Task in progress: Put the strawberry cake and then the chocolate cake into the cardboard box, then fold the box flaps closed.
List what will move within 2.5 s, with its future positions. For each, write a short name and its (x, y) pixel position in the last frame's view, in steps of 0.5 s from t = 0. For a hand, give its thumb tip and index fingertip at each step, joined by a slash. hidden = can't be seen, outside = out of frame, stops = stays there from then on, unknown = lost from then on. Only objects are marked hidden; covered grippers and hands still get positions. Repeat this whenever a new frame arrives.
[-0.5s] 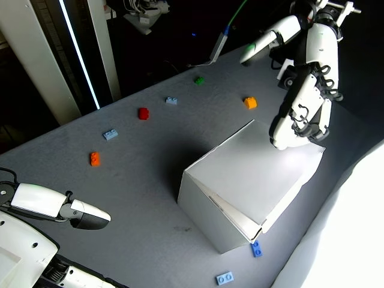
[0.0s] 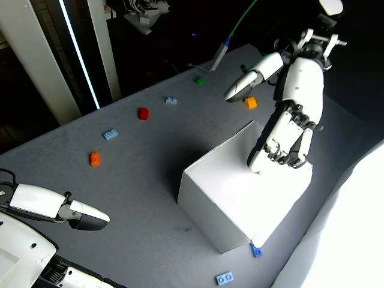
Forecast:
left robot hand: (109, 220)/(141, 287) (111, 219)/(145, 287) (109, 218)/(143, 287) (110, 217)/(141, 287) (112, 218)/(114, 275) (113, 218)/(97, 268)
right robot hand: (226, 99)/(253, 168) (224, 101)/(250, 169) (221, 85)/(241, 149) (233, 52)/(258, 121) (234, 40)/(255, 86) (235, 32)/(253, 65)

